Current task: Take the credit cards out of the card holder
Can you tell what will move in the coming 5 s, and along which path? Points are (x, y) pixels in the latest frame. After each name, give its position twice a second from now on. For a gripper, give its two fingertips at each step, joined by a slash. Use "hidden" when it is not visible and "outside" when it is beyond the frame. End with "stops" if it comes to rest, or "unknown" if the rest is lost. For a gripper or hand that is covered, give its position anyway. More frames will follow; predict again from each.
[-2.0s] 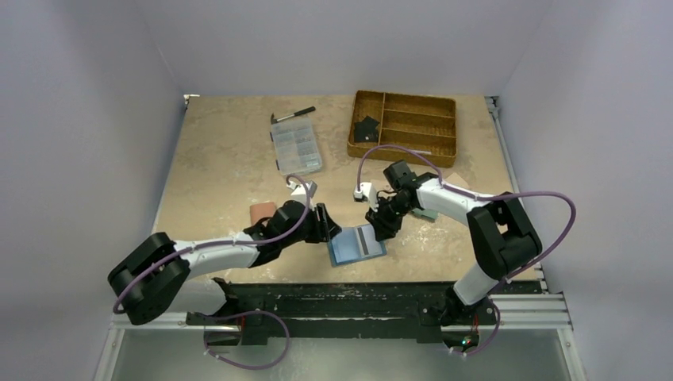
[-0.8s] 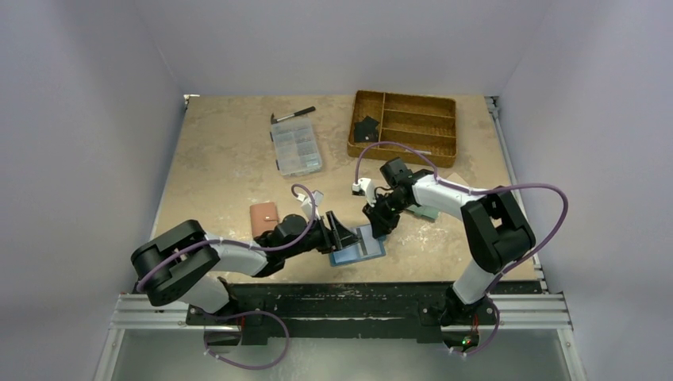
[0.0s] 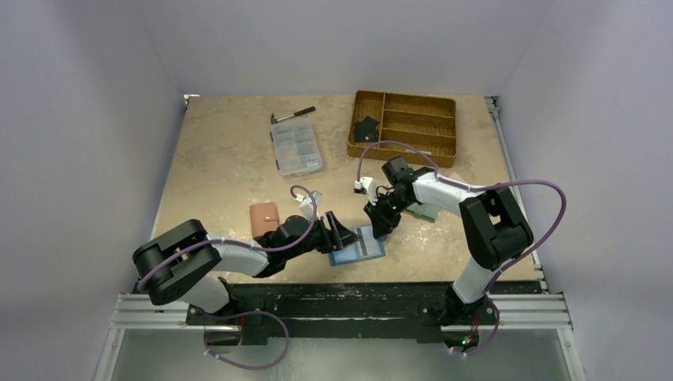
left gripper: (360, 239)/(341, 251) (360, 241)/(342, 252) (361, 243)/(345, 253) (361, 243)/(347, 252) (362, 243)/(351, 251) (364, 242)/(354, 250) (366, 242)/(355, 249) (365, 242)/(354, 249) (361, 242)/(352, 249) stops

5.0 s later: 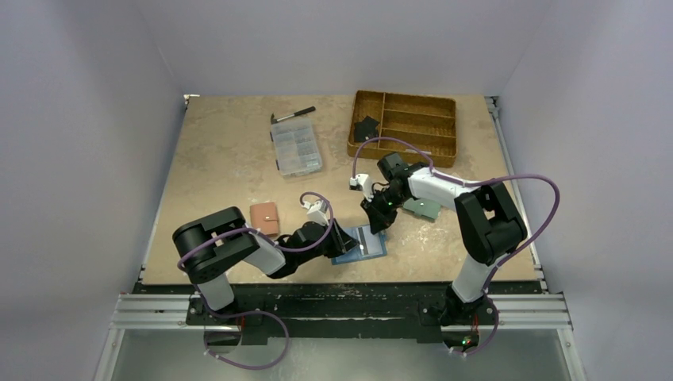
silver credit card with black stripe: (368, 242) (368, 242) (368, 242) (367, 242) (365, 242) (362, 243) (359, 244) (356, 244) stops

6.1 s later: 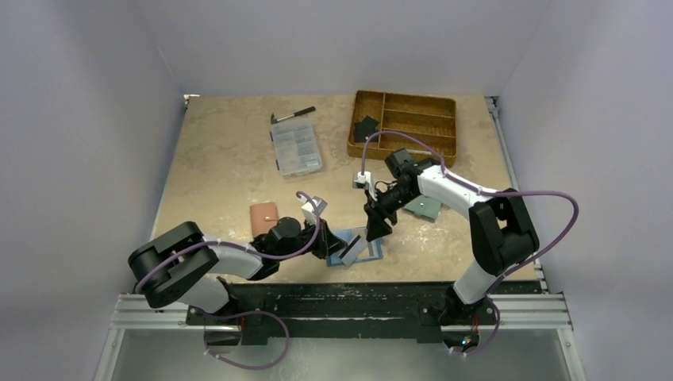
left gripper: (346, 244)/(342, 248) (349, 246)/(340, 253) (350, 247)/(338, 256) (352, 249)/(337, 257) (349, 251)/(332, 260) (346, 264)/(327, 273) (352, 265)/(338, 274) (355, 265)/(345, 273) (355, 266)/(348, 272) stops
right gripper: (368, 241)/(390, 232) (365, 239)/(387, 231) (364, 243)/(369, 241) (363, 250)/(368, 247) (363, 252)/(368, 248) (363, 252)/(368, 248) (363, 252)/(368, 248) (363, 252)/(368, 248) (365, 250)/(373, 245) (370, 243)/(389, 237) (375, 234)/(397, 237)

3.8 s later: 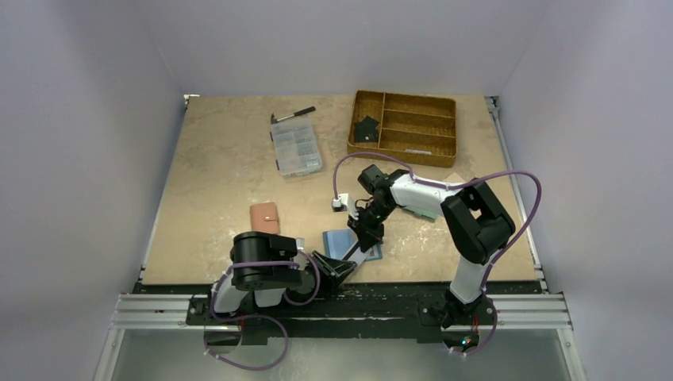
silver credit card with black stripe: (356, 256) (356, 256) (356, 259) (370, 249) (369, 249) (365, 249) (367, 241) stops
left gripper: (355, 265)/(348, 272) (355, 267)/(349, 272) (353, 271)/(348, 275) (367, 263)/(362, 265) (362, 260)/(359, 263) (357, 256)/(354, 260) (357, 246)/(356, 250) (360, 240)/(358, 246) (361, 238)/(359, 247) (361, 236)/(357, 247) (358, 231)/(358, 252)
right gripper: (363, 252)/(368, 248) (368, 246)/(383, 239) (375, 236)/(402, 232) (374, 231)/(385, 249) (375, 233)/(384, 251) (374, 232)/(382, 250) (378, 217)/(383, 234) (377, 212)/(380, 228) (369, 224)/(373, 239) (366, 234)/(369, 242) (365, 236)/(368, 239)

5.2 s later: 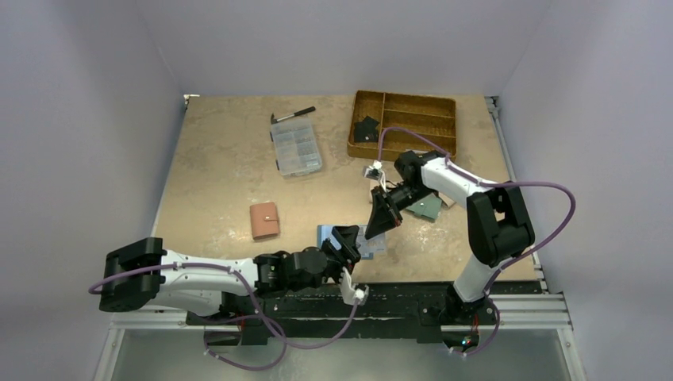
silver credit card with black stripe: (370, 240) (385, 220) (401, 201) (412, 168) (420, 126) (420, 127) (419, 130) (418, 133) (417, 137) (416, 140) (415, 143)
left gripper: (357, 226)/(361, 256) (342, 202)/(348, 226) (326, 178)/(335, 197) (317, 166)/(328, 182) (313, 162)/(325, 178) (319, 172)/(328, 187) (324, 182)/(331, 196) (330, 192)/(334, 206) (335, 202)/(337, 215) (341, 212)/(340, 225) (346, 222)/(343, 234)
right gripper: (365, 236)/(367, 239) (381, 216)/(384, 218) (397, 196)/(401, 198) (409, 163)/(413, 165) (418, 120)/(422, 122) (412, 134)/(417, 135) (406, 149)/(411, 150) (399, 164)/(404, 165) (393, 179)/(398, 179) (386, 195)/(392, 194) (380, 210)/(386, 209)

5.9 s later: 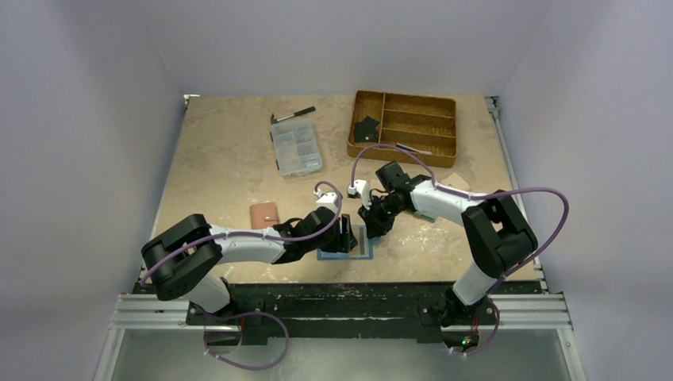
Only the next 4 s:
right gripper: (368, 238)/(374, 236) (368, 236)/(375, 234) (367, 235)/(376, 232) (367, 234)/(377, 230) (366, 232)/(378, 228) (366, 231)/(379, 227) stops

